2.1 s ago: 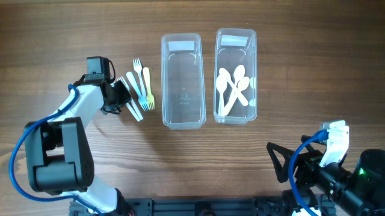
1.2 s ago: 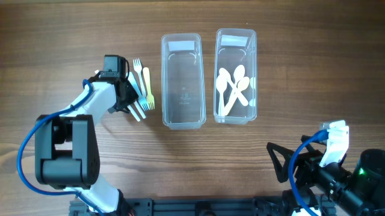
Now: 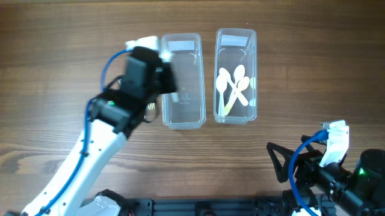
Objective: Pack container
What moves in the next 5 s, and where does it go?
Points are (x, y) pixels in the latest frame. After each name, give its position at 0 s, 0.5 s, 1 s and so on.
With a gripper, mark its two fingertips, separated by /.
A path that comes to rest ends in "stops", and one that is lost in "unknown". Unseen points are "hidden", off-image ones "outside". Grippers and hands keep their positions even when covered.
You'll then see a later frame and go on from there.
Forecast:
white plastic fork: (171, 78) (189, 87) (183, 93) (183, 93) (183, 93) (183, 93) (183, 93) (183, 93) (183, 93) (183, 93) (185, 96)
white plastic fork: (133, 98) (133, 98) (133, 98) (133, 98) (133, 98) (133, 98) (133, 98) (134, 98) (130, 96) (133, 95) (171, 96)
robot's left gripper: (169, 67)/(169, 67) (191, 73)/(191, 73) (147, 71)/(175, 64) (125, 104)/(144, 93) (131, 103)/(142, 95) (128, 99)/(136, 92) (129, 97)/(134, 92) (130, 97)/(133, 94) (126, 104)/(126, 104) (135, 75)/(136, 75) (176, 64)/(187, 64)

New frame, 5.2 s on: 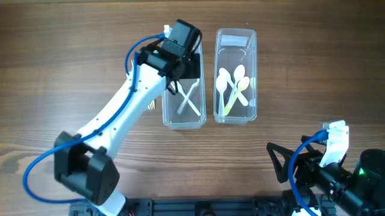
white plastic fork: (189, 96) (192, 96) (196, 97) (196, 97) (196, 97) (196, 97) (196, 97) (196, 97) (196, 99) stops
light blue plastic fork: (138, 91) (138, 91) (138, 91) (138, 91) (137, 91) (133, 82) (138, 63) (188, 72) (189, 81) (191, 89) (192, 89)
robot's left gripper: (166, 66)/(193, 65) (124, 91)/(142, 82) (135, 102)/(148, 93) (137, 105)/(148, 98) (137, 107)/(142, 104) (137, 108)/(140, 106) (153, 77)/(157, 75) (173, 88)/(194, 87) (131, 82)/(161, 76) (126, 102)/(151, 95) (142, 102)/(163, 100)

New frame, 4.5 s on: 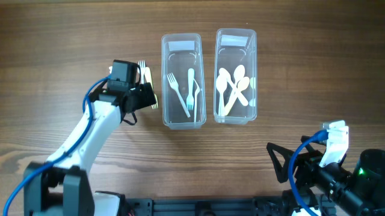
white plastic fork: (179, 95) (181, 95) (182, 95) (182, 95) (182, 95) (182, 95) (182, 95) (186, 94) stops
yellow plastic fork: (151, 88) (151, 88) (151, 88) (151, 88) (150, 88) (142, 69) (168, 71) (178, 86) (177, 89) stops
robot's left gripper: (126, 102)/(151, 95) (142, 102)/(163, 100) (148, 100)/(163, 99) (150, 98)/(162, 97) (152, 98)/(157, 98) (146, 90)/(150, 89) (171, 83)/(177, 83) (139, 78)/(171, 73) (124, 74)/(151, 69) (128, 70)/(154, 68) (128, 72)/(154, 71)

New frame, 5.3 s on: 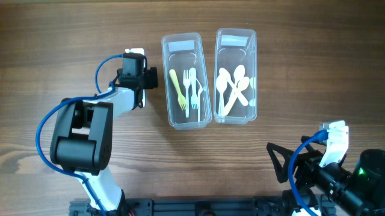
white plastic fork: (143, 83) (143, 83) (143, 83) (141, 81) (144, 79) (179, 84) (191, 97) stops
robot's left gripper: (131, 72)/(153, 72) (134, 70)/(152, 70) (139, 70)/(146, 70) (140, 70)/(144, 69) (136, 57)/(142, 56) (179, 55)/(185, 56) (180, 63)/(209, 68) (196, 86)/(224, 99) (154, 96)/(187, 106) (99, 130)/(134, 132) (112, 126)/(142, 129)

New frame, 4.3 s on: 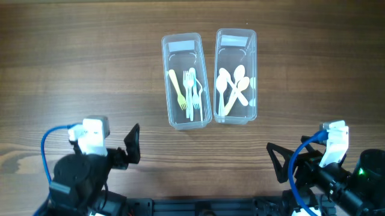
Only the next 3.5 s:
robot's left gripper: (102, 121)/(138, 125) (112, 125)/(143, 129) (109, 125)/(139, 127) stops
robot's right gripper: (270, 146)/(301, 138) (270, 146)/(301, 138) (270, 146)/(301, 138) (270, 146)/(301, 138) (255, 129)/(287, 113) (246, 138)/(274, 123) stops

